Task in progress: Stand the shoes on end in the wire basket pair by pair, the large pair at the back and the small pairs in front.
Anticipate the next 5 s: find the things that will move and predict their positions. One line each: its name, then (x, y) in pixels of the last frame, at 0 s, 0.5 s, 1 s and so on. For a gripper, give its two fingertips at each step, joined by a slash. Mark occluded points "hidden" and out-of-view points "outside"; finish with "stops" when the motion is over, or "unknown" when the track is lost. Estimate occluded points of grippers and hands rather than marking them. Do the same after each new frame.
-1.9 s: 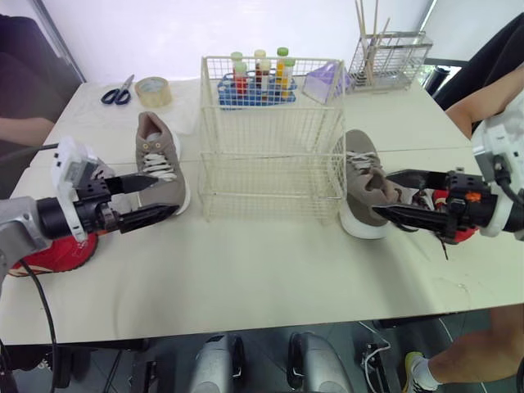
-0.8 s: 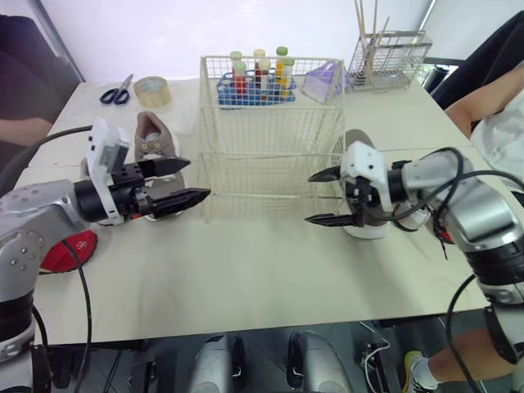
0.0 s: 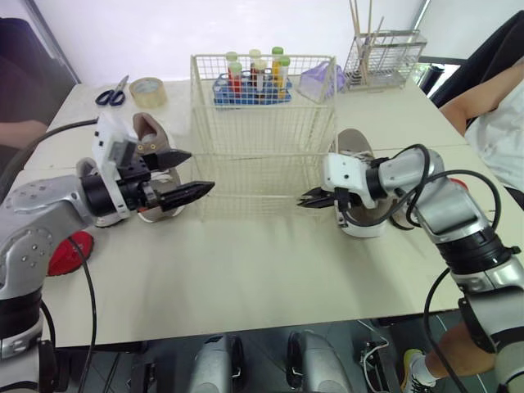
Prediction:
white wire basket: (265, 140) (261, 147) (262, 149) (262, 150) (267, 150) (267, 150) (265, 150) (263, 150) (265, 150) (265, 150) (254, 152)
large gray sneaker: (363, 184) (363, 184) (364, 185) (364, 185) (369, 187) (369, 187) (366, 187) (363, 186) (363, 187) (409, 102) (390, 47)
left gripper: (192, 154)/(215, 183) (188, 148)/(212, 178) (190, 147)/(214, 176) (195, 148)/(219, 177) (215, 133)/(232, 168) (236, 136)/(251, 170) (239, 134)/(254, 168) (238, 136)/(255, 170) (236, 136)/(253, 170) (237, 131)/(255, 165) (230, 110)/(246, 141)
right gripper: (301, 195)/(296, 205) (303, 203)/(299, 213) (304, 205)/(301, 214) (295, 170)/(295, 214) (421, 111)/(384, 133) (394, 182)/(358, 189) (382, 182)/(359, 195) (376, 183)/(355, 196) (373, 188)/(368, 194) (439, 102)/(433, 110) (440, 31)/(428, 47)

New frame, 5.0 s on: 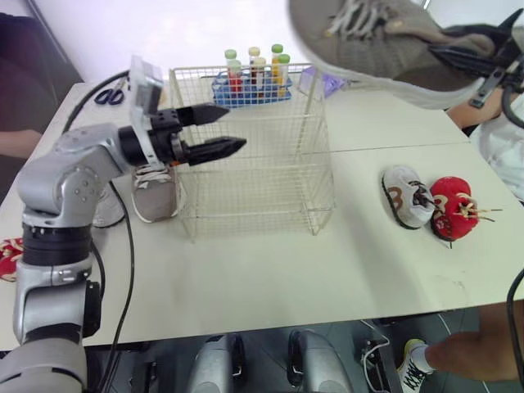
large gray sneaker: (390, 47) (315, 58) (274, 107) (272, 103) (278, 65) (289, 38) (284, 42) (287, 43) (299, 67) (297, 69) (295, 71)
left gripper: (230, 110)/(246, 141) (204, 82)/(216, 102) (205, 92)/(215, 114) (202, 105)/(212, 117) (205, 86)/(216, 92) (221, 65)/(236, 66) (222, 80)/(234, 81) (227, 87)/(238, 87) (237, 104)/(248, 108) (237, 105)/(249, 110) (232, 104)/(245, 111)
right gripper: (440, 31)/(428, 47) (386, 30)/(379, 53) (334, 71)/(332, 91) (344, 64)/(339, 80) (403, 25)/(396, 26) (403, 50)/(424, 31) (358, 34)/(366, 19) (363, 20)/(373, 0) (327, 50)/(321, 37) (323, 28)/(322, 15) (324, 25)/(326, 12)

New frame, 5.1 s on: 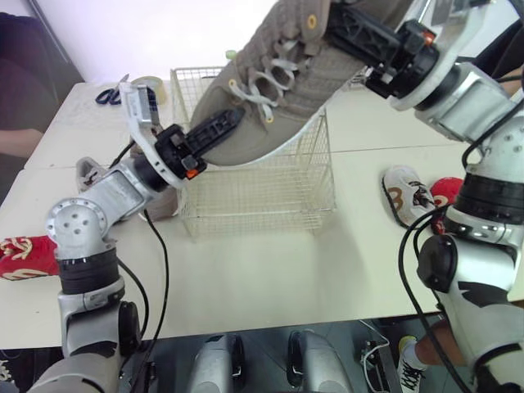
white wire basket: (254, 152) (254, 152) (254, 152) (255, 154) (258, 158) stops
large gray sneaker: (295, 72) (310, 41) (315, 30) (309, 50) (302, 76) (297, 92) (296, 95) (297, 97) (303, 97) stops
large gray sneaker: (155, 168) (155, 168) (155, 168) (155, 168) (156, 169) (156, 170) (156, 170) (155, 170) (157, 168) (150, 164) (140, 160)
left gripper: (231, 104)/(245, 111) (211, 132)/(225, 141) (205, 141)/(221, 151) (212, 140)/(230, 151) (216, 137)/(235, 148) (220, 135)/(241, 146) (223, 135)/(243, 147) (191, 112)/(214, 124) (117, 83)/(130, 87) (104, 89)/(114, 94) (106, 102)/(116, 110)
right gripper: (324, 26)/(327, 13) outside (301, 2)/(299, 10) (298, 27)/(295, 36) (293, 70)/(288, 81) (299, 94)/(290, 118) (329, 62)/(316, 107) (365, 22)/(355, 31) (308, 59)/(308, 101) (297, 64)/(296, 120) (303, 59)/(298, 116)

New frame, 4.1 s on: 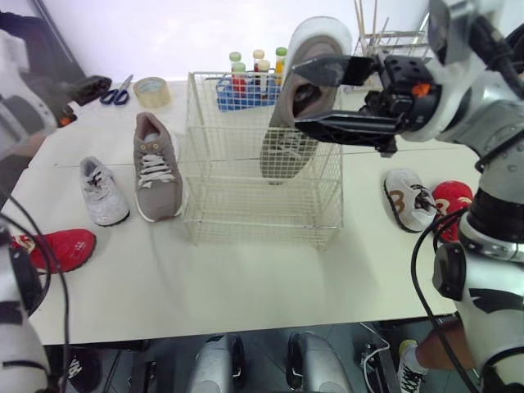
large gray sneaker: (158, 168) (148, 163) (138, 159) (129, 155) (131, 36) (166, 20) (211, 31) (238, 47) (234, 64) (234, 84) (237, 93)
left gripper: (102, 79)/(112, 81) (104, 91)/(114, 97) (106, 104)/(117, 113) (108, 117)/(119, 129) outside outside outside (190, 0)/(205, 0) (198, 13)/(212, 27) (206, 49)/(217, 59) (182, 81)/(218, 91)
right gripper: (292, 68)/(294, 123) (298, 63)/(296, 119) (304, 58)/(299, 116) (310, 52)/(301, 112) (310, 55)/(301, 112) (316, 59)/(305, 115) (323, 64)/(309, 118) (327, 66)/(311, 120) (327, 67)/(312, 120) (323, 73)/(309, 124) (320, 73)/(308, 125)

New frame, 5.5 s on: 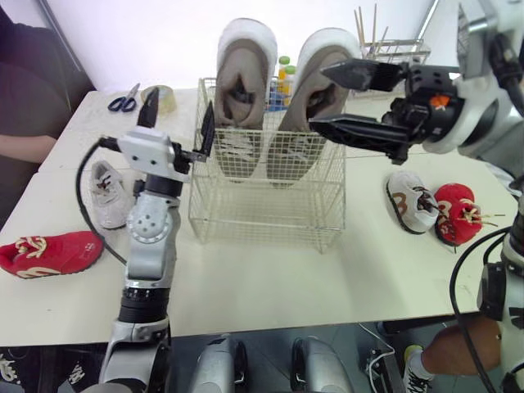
small white shoe with brown laces: (412, 202) (412, 201) (412, 201) (412, 201) (412, 201) (410, 201) (430, 170) (439, 96) (389, 98) (314, 161) (297, 176)
left gripper: (156, 87)/(211, 100) (161, 109)/(196, 130) (203, 129)/(223, 158) (237, 144)/(246, 179) (241, 141)/(253, 174) (243, 142)/(257, 176) (239, 145)/(250, 181) (236, 130)/(237, 154) (237, 135)/(233, 154) (237, 154)/(236, 179) (237, 175)/(244, 194)
right gripper: (320, 71)/(308, 123) (353, 88)/(332, 128) (400, 151)/(375, 176) (436, 201)/(406, 214) (427, 197)/(396, 213) (420, 194)/(397, 210) (439, 168)/(425, 181) (455, 103)/(443, 114) (417, 95)/(409, 113) (353, 133)/(350, 165) (340, 142)/(337, 176)

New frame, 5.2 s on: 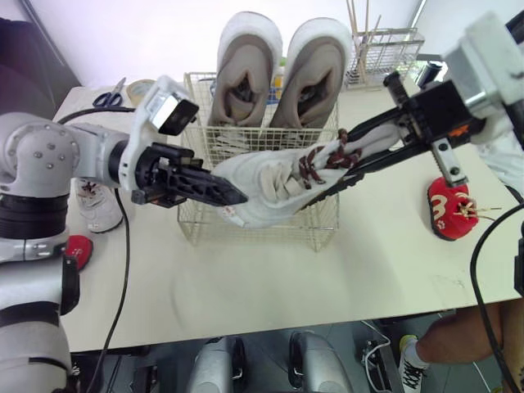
small white shoe with brown laces: (296, 177) (296, 175) (309, 100) (317, 96) (324, 92) (321, 88) (331, 103) (322, 126) (312, 145) (302, 150) (305, 152)
left gripper: (237, 183)/(248, 199) (237, 191)/(247, 203) (255, 152)/(266, 155) (264, 150)/(276, 152) (273, 148)/(286, 150) (268, 154)/(283, 170) (237, 163)/(248, 184) (234, 160)/(247, 183) (237, 157)/(252, 180) stops
right gripper: (339, 142)/(337, 176) (335, 99)/(357, 173) (419, 66)/(439, 64) (389, 74)/(396, 60) (359, 82)/(354, 56) (348, 59)/(348, 43) (347, 82)/(343, 94) (332, 102)/(329, 123) (314, 122)/(314, 151) (299, 130)/(299, 170) (319, 119)/(319, 164)

